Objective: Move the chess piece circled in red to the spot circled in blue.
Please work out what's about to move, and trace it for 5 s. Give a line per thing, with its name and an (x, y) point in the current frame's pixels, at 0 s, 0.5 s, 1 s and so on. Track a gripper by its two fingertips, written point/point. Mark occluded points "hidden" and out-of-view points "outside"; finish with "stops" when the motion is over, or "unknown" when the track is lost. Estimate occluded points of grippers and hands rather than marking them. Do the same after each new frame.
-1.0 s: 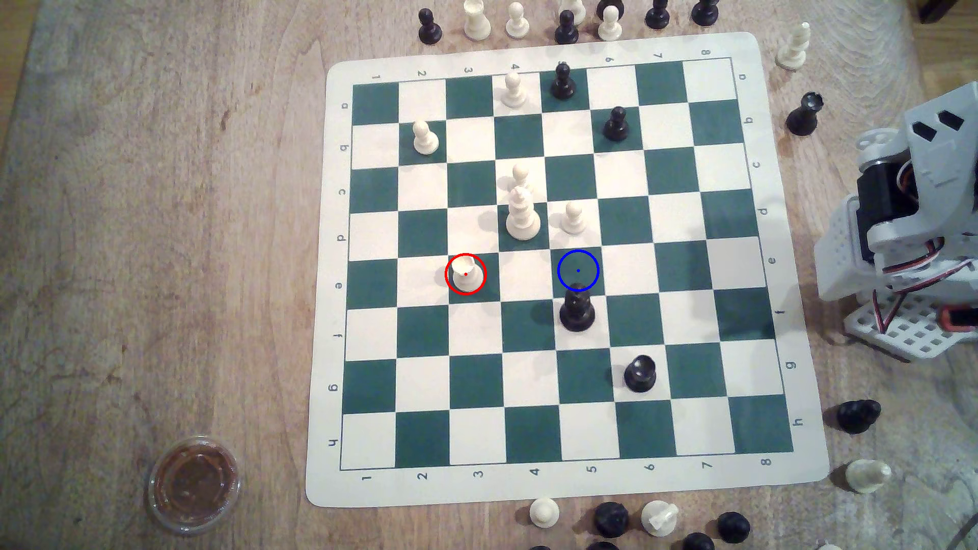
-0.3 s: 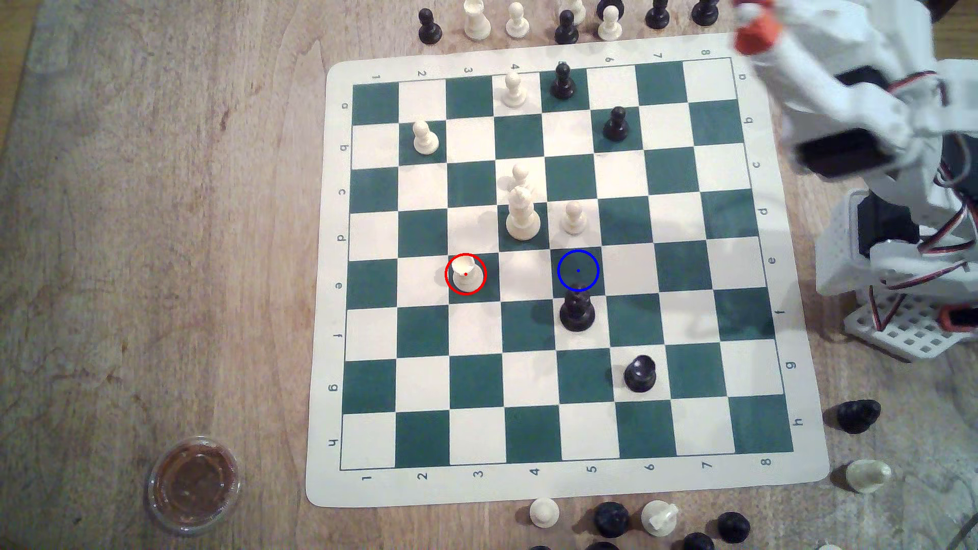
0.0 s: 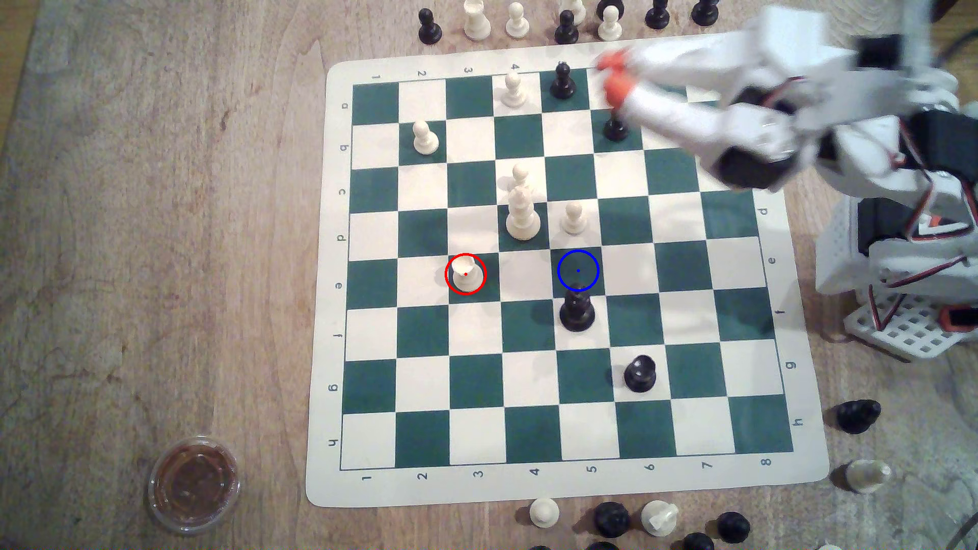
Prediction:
white rook: (466, 275) (466, 275) (466, 275) (466, 275) (466, 275) hidden hidden hidden hidden (529, 263) (545, 259)
gripper: (583, 80)/(583, 80) (499, 177)/(499, 177) (495, 245)/(495, 254) (486, 243)/(481, 271) (489, 257)/(483, 286) (468, 269)/(462, 299) (467, 272)/(461, 302) (458, 271)/(454, 293) (457, 265)/(455, 277) (509, 262)/(508, 274) (551, 251)/(550, 263)

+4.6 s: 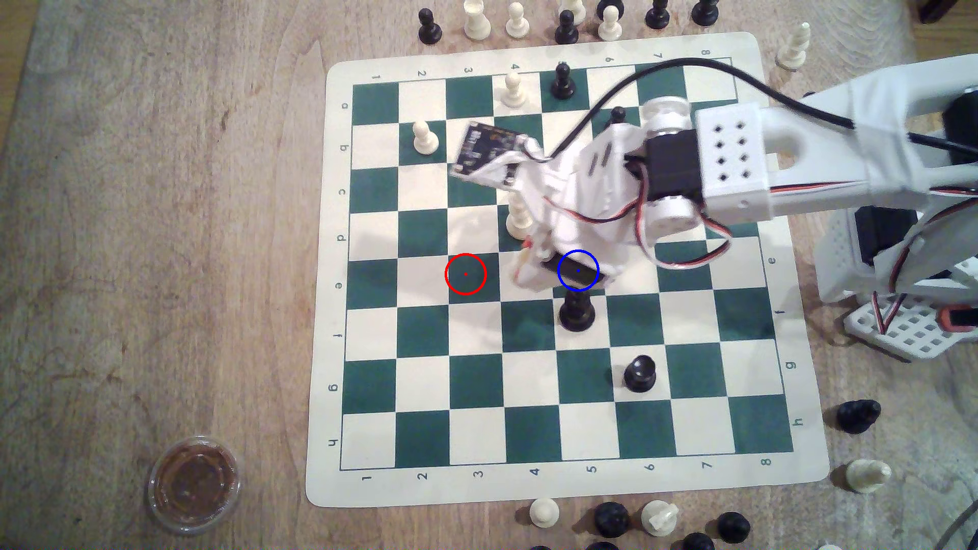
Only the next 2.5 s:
white rook: (529, 263) (549, 259) (568, 258) (578, 267) stops
gripper: (517, 260)/(516, 273) (559, 253)/(558, 265) (555, 252)/(554, 264) (563, 253)/(561, 265) (562, 253)/(561, 269) (571, 249)/(569, 268)

